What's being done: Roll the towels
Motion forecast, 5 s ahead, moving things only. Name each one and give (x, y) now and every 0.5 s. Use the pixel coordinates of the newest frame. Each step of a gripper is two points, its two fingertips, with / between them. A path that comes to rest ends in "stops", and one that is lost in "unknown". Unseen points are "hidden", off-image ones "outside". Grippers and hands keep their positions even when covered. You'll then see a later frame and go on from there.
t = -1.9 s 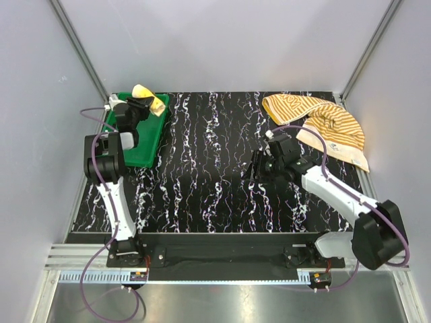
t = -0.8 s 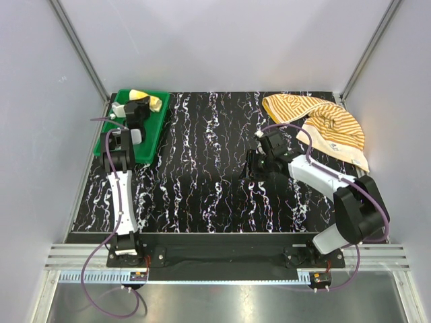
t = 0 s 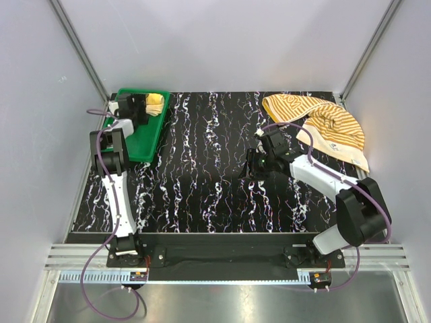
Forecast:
orange striped towel: (323, 127) (323, 127) (323, 127) (323, 127) (323, 127) (322, 127) (321, 127) (313, 128) (265, 129) (243, 120) (256, 177)
robot's left gripper: (148, 114)/(147, 96) (145, 120)/(146, 101) (137, 119)/(142, 101) (153, 123)/(169, 110) (151, 168)/(173, 166) (151, 176)/(172, 174) (151, 177)/(173, 175) (151, 177)/(173, 175) (151, 176)/(173, 175) (152, 175)/(173, 174) (155, 176)/(176, 174)
robot's right gripper: (240, 178)/(248, 179) (240, 178)/(247, 179) (249, 151)/(258, 153) (277, 131)/(283, 135) (281, 121)/(287, 125) (281, 119)/(287, 124) (282, 119)/(282, 119) (270, 110)/(270, 110) (238, 73)/(238, 73) (249, 48)/(249, 48) (285, 157)/(285, 157)

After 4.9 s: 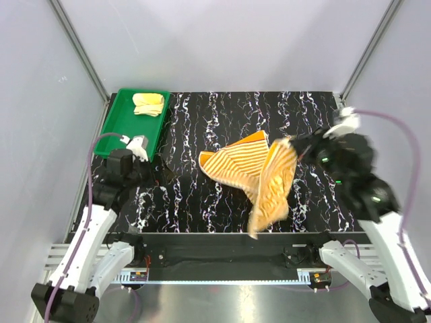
orange striped towel: (256, 176) (255, 183) (255, 183) (255, 182) (247, 173) (235, 138) (234, 119) (231, 119) (230, 126) (232, 141) (233, 155)
robot's left gripper: (153, 175)/(174, 174) (177, 175)/(198, 174) (192, 161)/(211, 159) (207, 156)/(207, 156) (195, 109)/(195, 109) (168, 74)/(168, 74) (162, 75)/(162, 75) (147, 62)/(147, 62) (160, 64)/(160, 64) (160, 154)/(161, 153) (154, 175)/(156, 174)
robot's right gripper: (291, 140)/(291, 140) (283, 179)/(283, 179) (280, 183)/(280, 183) (280, 183)/(280, 183) (278, 167)/(278, 167) (311, 110)/(311, 110) (312, 92)/(312, 92) (328, 77)/(328, 77) (329, 76)/(329, 76) (313, 130)/(339, 128) (299, 139)/(316, 149)

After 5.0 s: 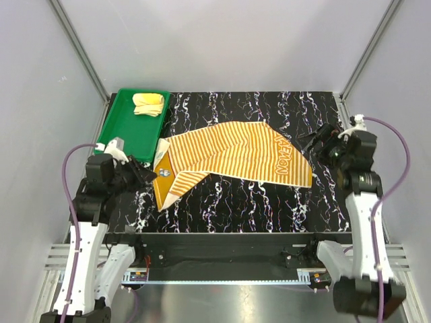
orange striped towel: (233, 155) (233, 155) (233, 155) (233, 155) (233, 155) (233, 155) (233, 155) (234, 155) (238, 149) (242, 128) (246, 106)
robot's left gripper: (153, 175)/(156, 174) (158, 196)/(174, 183) (158, 204)/(172, 189) (158, 213)/(171, 196) (164, 206)/(172, 194) (168, 203)/(169, 203) (168, 203)/(168, 202) (161, 182)/(161, 182) (135, 151)/(135, 151) (150, 125)/(150, 125) (149, 97)/(149, 97)
robot's right gripper: (299, 140)/(315, 151) (300, 161)/(316, 177) (297, 171)/(310, 188) (296, 170)/(309, 187) (295, 172)/(305, 185) (306, 176)/(315, 189) (308, 184)/(309, 186) (317, 172)/(317, 172) (360, 121)/(360, 121) (347, 115)/(347, 115) (355, 99)/(355, 99)

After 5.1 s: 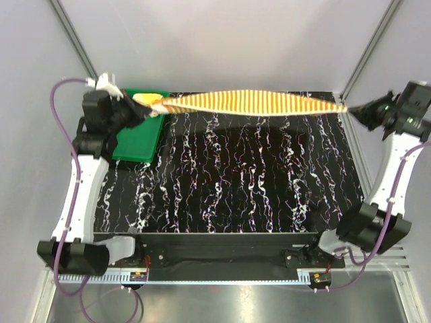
orange striped towel: (246, 103) (241, 165) (241, 172) (241, 173) stops
robot's left gripper: (151, 108)/(151, 108) (160, 177)/(160, 177) (162, 187)/(162, 187) (154, 196)/(164, 188) (154, 191)/(167, 179) (164, 173)/(177, 163) (166, 174)/(180, 164) (166, 168)/(180, 158) stops
robot's right gripper: (351, 110)/(351, 110) (328, 181)/(328, 181) (331, 184)/(331, 184) (339, 177)/(343, 199) (325, 158)/(329, 175) (300, 146)/(306, 158) (306, 142)/(311, 153) (321, 142)/(326, 153) (318, 144)/(324, 154) (315, 150)/(315, 150) (315, 141)/(324, 152)

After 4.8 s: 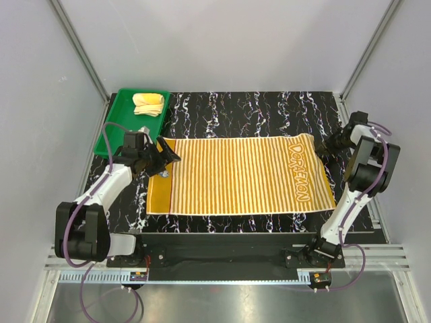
orange striped towel: (241, 176) (241, 176) (241, 176) (244, 174) (254, 171) stops
robot's left gripper: (166, 168)/(180, 159) (166, 168)/(180, 159) (166, 171)/(180, 162) (166, 171)/(180, 161) (166, 172)/(180, 162) (154, 177)/(171, 166) (159, 205)/(174, 191) (165, 206)/(175, 195) (169, 203)/(169, 203) (158, 204)/(174, 192) (167, 198)/(175, 191)
robot's right gripper: (316, 151)/(316, 151) (307, 141)/(318, 150) (309, 152)/(318, 157) (314, 154)/(315, 155) (325, 152)/(325, 153) (316, 135)/(330, 143) (301, 143)/(316, 152) (303, 147)/(317, 157) (304, 158)/(319, 170) (310, 165)/(323, 179) (307, 166)/(321, 180)

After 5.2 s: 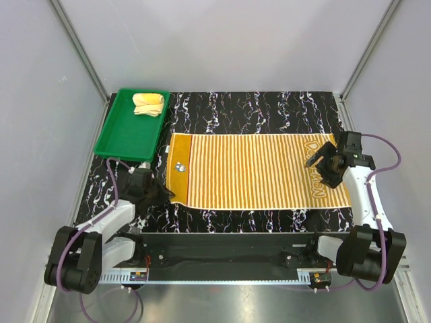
orange striped towel: (256, 171) (256, 171) (255, 171) (255, 171) (255, 170) (255, 170) (254, 168) (253, 158) (252, 156) stops
robot's left gripper: (173, 195)/(174, 195) (171, 184)/(171, 184) (170, 185)/(171, 185) (171, 185)/(171, 185) (171, 185)/(171, 185) (171, 186)/(171, 186) (167, 184)/(168, 184) (166, 166)/(167, 166) (170, 151)/(170, 151) (170, 144)/(170, 144) (169, 147)/(169, 147)
robot's right gripper: (307, 166)/(321, 180) (318, 174)/(330, 190) (339, 190)/(346, 208) (345, 204)/(351, 220) (348, 206)/(348, 207) (350, 201)/(350, 201) (352, 184)/(352, 184) (352, 163)/(352, 163) (339, 146)/(339, 146) (339, 138)/(339, 138) (333, 135)/(333, 135)

